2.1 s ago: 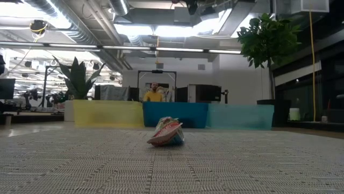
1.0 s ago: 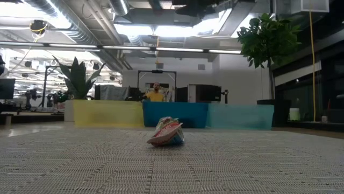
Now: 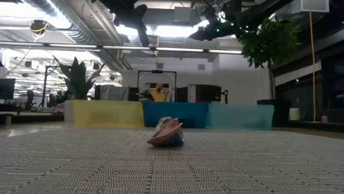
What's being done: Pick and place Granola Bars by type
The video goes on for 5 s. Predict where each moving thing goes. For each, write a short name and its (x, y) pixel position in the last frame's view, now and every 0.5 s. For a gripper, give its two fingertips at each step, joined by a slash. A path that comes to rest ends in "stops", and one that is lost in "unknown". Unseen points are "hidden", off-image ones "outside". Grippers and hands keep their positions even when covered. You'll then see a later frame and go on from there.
blue wrapped granola bar: (143, 37) (153, 51) (161, 72) (166, 88) hidden hidden hidden hidden hidden hidden hidden
robot's left gripper: (146, 28)/(146, 28) (154, 42)/(154, 42) (162, 65)/(162, 64) (166, 81)/(166, 80) (166, 95)/(166, 93) (169, 73)/(171, 68) (156, 39)/(153, 36) (142, 29)/(131, 25) (138, 52)/(119, 50) (160, 70)/(140, 72) (175, 126)/(152, 135)
robot's right gripper: (190, 34)/(195, 33) (191, 34)/(196, 33) (186, 36)/(190, 35) (186, 37)/(188, 38) (185, 35)/(186, 36) (185, 34)/(186, 35) (188, 21)/(188, 21) outside outside outside outside

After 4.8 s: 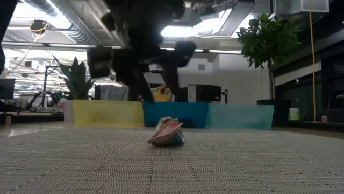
red and white wrapped granola bar: (167, 132) (166, 132) (165, 132) (164, 133) hidden hidden hidden hidden (180, 38) (175, 91) hidden
robot's left gripper: (162, 110)/(140, 115) (170, 130)/(147, 137) (155, 125)/(131, 130) (161, 138)/(137, 144) (156, 142)/(151, 143) (170, 59)/(169, 59) outside outside (177, 40)/(177, 40) (175, 89)/(175, 89) (179, 97)/(179, 97)
robot's right gripper: outside outside outside outside outside outside outside outside outside (203, 1)/(203, 5) (205, 6)/(205, 9)

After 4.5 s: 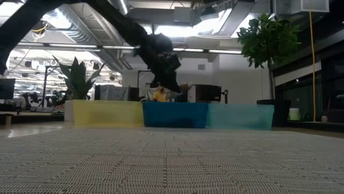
robot's left gripper: (175, 89)/(175, 89) (179, 97)/(179, 97) (177, 85)/(181, 83) outside outside (84, 18)/(84, 18) (91, 35)/(91, 35) (91, 48)/(91, 48) (90, 49)/(90, 49) (93, 60)/(93, 59) (93, 63)/(93, 63)
robot's right gripper: (203, 1)/(203, 5) (205, 6)/(205, 9) (206, 5)/(205, 9) outside outside (253, 5)/(253, 6) (265, 33)/(265, 33) (273, 43)/(273, 43) (258, 66)/(258, 66) stops

